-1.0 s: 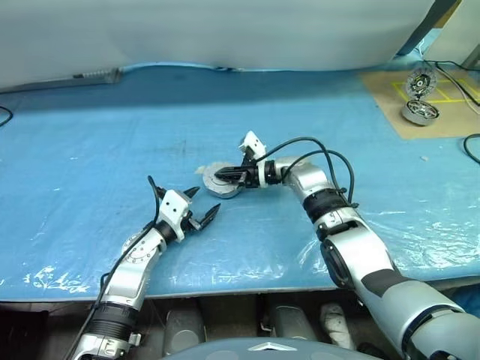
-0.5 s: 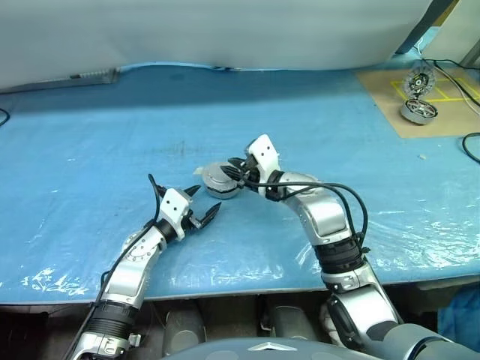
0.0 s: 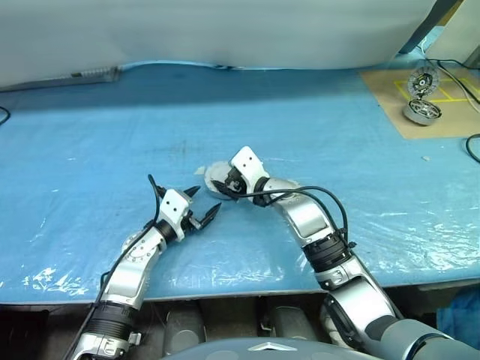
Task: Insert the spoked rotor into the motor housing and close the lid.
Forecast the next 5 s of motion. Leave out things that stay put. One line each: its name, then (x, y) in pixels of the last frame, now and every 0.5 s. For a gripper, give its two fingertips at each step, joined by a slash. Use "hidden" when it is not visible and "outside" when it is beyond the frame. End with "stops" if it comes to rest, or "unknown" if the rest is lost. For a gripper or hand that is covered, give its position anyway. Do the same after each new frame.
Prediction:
round grey motor lid: (223, 177) (224, 178) (224, 176) (226, 176) (226, 177) (227, 178) (227, 178) (232, 178) stops
round metal motor housing: (223, 184) (225, 185) (225, 183) (227, 184) (227, 184) (227, 184) (228, 185) stops
left gripper: (201, 186)/(221, 202) (200, 186)/(221, 203) (196, 180)/(216, 195) (183, 160)/(199, 166) (209, 176)/(215, 176) (209, 171)/(215, 171) (210, 172)/(216, 172) stops
right gripper: (211, 180)/(228, 167) (212, 184)/(229, 166) (213, 181)/(229, 165) (214, 180)/(232, 166) (214, 180)/(232, 166) (214, 181)/(231, 166) (218, 180)/(236, 166) (235, 173)/(258, 162) (250, 172)/(269, 171) (247, 173)/(255, 180) (247, 175)/(253, 183)

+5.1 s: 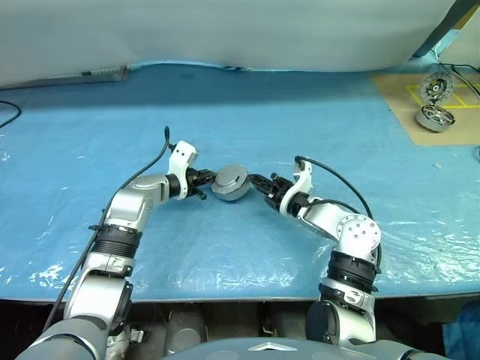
round grey motor lid: (231, 179) (231, 178) (232, 179) (230, 180) (229, 180) (229, 181) (232, 170) (236, 158) (233, 155) (223, 163) (215, 165)
round metal motor housing: (231, 186) (231, 186) (232, 187) (230, 187) (229, 187) (229, 187) (232, 176) (236, 165) (233, 162) (224, 168) (216, 170)
left gripper: (211, 175)/(217, 175) (211, 175)/(217, 175) (212, 175)/(218, 175) (211, 175)/(217, 175) (211, 174)/(217, 174) (211, 174)/(217, 174) (217, 177)/(221, 169) (223, 181)/(226, 164) (225, 179)/(227, 157) (222, 182)/(227, 157) (219, 179)/(225, 158)
right gripper: (247, 175)/(253, 184) (247, 172)/(252, 183) (237, 169)/(247, 185) (236, 177)/(245, 189) (234, 183)/(241, 193) (232, 187)/(239, 196) (235, 177)/(241, 187) (238, 166)/(244, 177) (235, 164)/(240, 175) (227, 171)/(232, 182) (235, 177)/(246, 184)

